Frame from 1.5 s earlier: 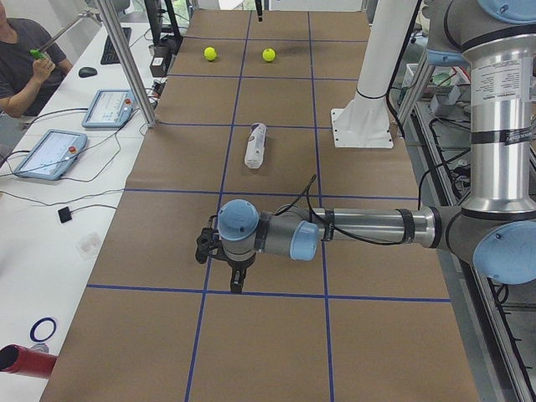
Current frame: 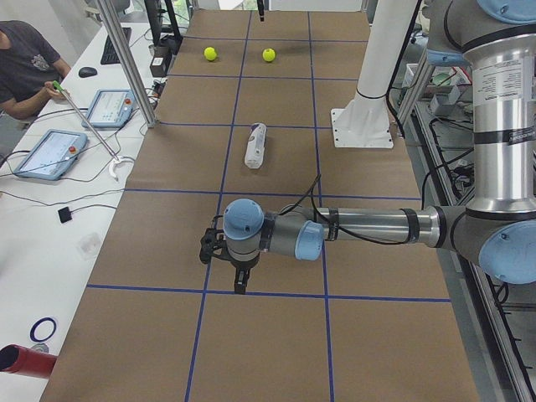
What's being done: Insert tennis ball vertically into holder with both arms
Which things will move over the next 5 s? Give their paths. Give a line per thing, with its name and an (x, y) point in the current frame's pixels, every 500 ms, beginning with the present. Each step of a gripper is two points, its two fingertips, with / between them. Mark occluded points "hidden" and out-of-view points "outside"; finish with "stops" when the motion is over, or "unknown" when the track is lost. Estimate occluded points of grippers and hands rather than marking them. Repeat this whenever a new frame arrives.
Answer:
robot's left gripper: (242, 287)/(248, 257) (239, 282)/(246, 253) (230, 263)/(239, 235) (227, 235)/(240, 208) (229, 224)/(241, 201) (228, 215)/(240, 196) (219, 200)/(237, 179) (222, 177)/(240, 159) (229, 145)/(249, 129) (238, 126)/(256, 113) (240, 111)/(259, 103)

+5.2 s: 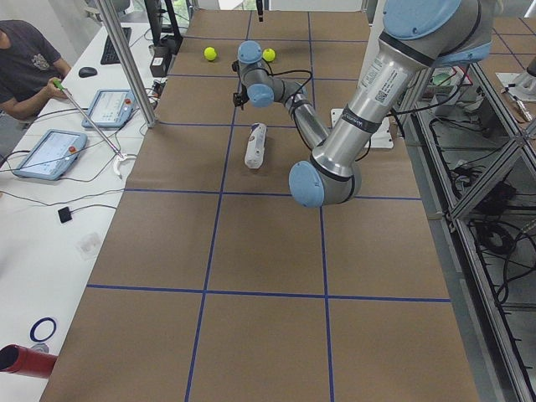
clear tennis ball can: (255, 146) (255, 146) (255, 146) (255, 146) (255, 146) (255, 146) (255, 146) (255, 146) (254, 142) (251, 131) (247, 121)
robot's left gripper: (243, 109)/(262, 102) (243, 112)/(263, 112) (244, 114)/(263, 117) (248, 117)/(267, 121) (250, 123)/(268, 126) (249, 125)/(268, 128) (248, 127)/(266, 131) (248, 129)/(266, 132) (248, 130)/(266, 134) (250, 129)/(265, 132) (243, 110)/(258, 113)

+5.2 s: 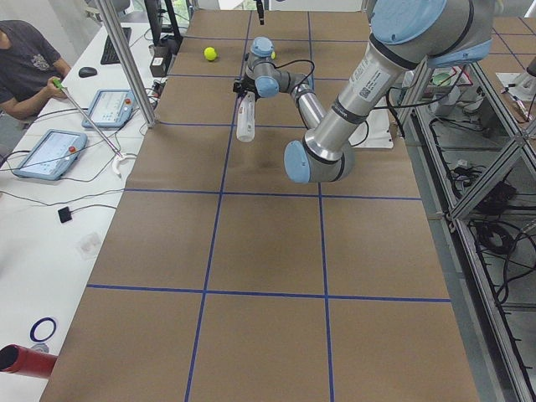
clear tennis ball can: (246, 116) (247, 109) (248, 102) (250, 95) (253, 101) (255, 105) stops
robot's left gripper: (240, 98)/(255, 102) (233, 74)/(248, 74) (234, 68)/(249, 65) (241, 77)/(254, 73) (243, 85)/(257, 80) (246, 89)/(260, 84) stops
robot's right gripper: (263, 25)/(262, 19) (262, 25)/(260, 19) (263, 27)/(261, 23) (266, 31)/(263, 26) (267, 34)/(264, 29) (269, 36)/(265, 31) (270, 39)/(266, 33) (272, 45)/(268, 37) (272, 50)/(270, 42) (272, 55)/(269, 46) (273, 57)/(270, 49)

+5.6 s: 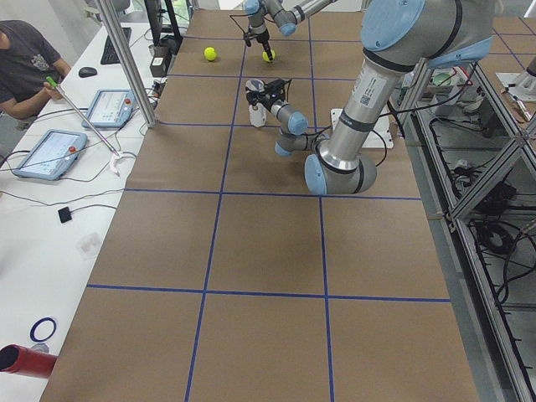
yellow tennis ball: (269, 55) (263, 55) (257, 55) (251, 55) (253, 61) (254, 67) (254, 74) (253, 80) (254, 84) (256, 92) (258, 112)
robot's right gripper: (272, 60)/(269, 52) (269, 61)/(267, 54) (258, 63)/(257, 57) (253, 60)/(254, 55) (252, 61)/(255, 58) (254, 71)/(257, 67) (255, 80)/(258, 75) (253, 85)/(256, 81) (253, 87)/(257, 82) (254, 86)/(258, 80) (252, 82)/(257, 76)

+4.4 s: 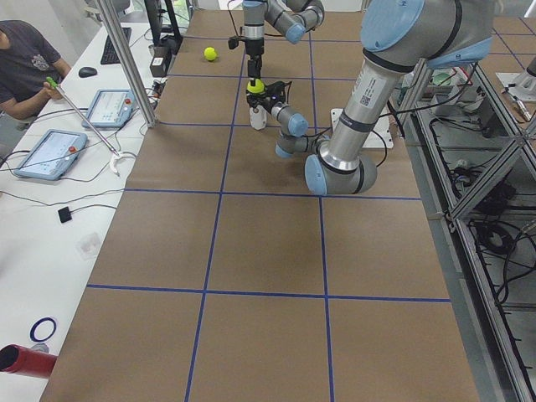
yellow tennis ball: (255, 87) (257, 108) (259, 121) stops
robot's right gripper: (254, 86)/(258, 80) (252, 83)/(257, 77) (250, 76)/(255, 70) (239, 61)/(242, 54) (228, 50)/(230, 41) (220, 49)/(223, 40) (214, 52)/(217, 43) (213, 56)/(216, 47) (213, 58)/(216, 48) (213, 59)/(214, 50) (209, 53)/(211, 46)

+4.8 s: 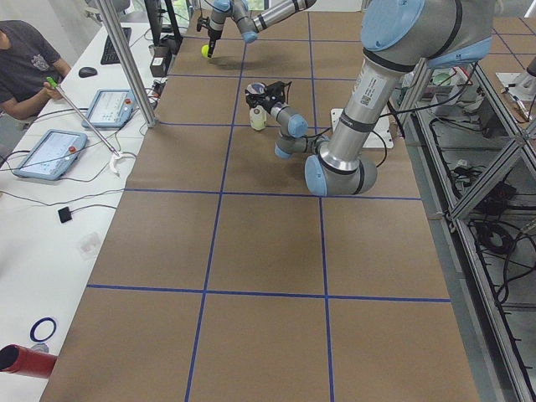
yellow tennis ball: (208, 51) (228, 53) (249, 55) (255, 60) (256, 67) (258, 73) (256, 77) (253, 80) (256, 101) (258, 112) (258, 112)
robot's right gripper: (211, 57)/(212, 50) (215, 47)/(217, 41) (248, 57)/(251, 52) (271, 67)/(274, 64) (270, 73)/(274, 70) (262, 78)/(266, 74) (254, 83)/(258, 79) (254, 84)/(258, 80) (254, 84)/(259, 80) stops

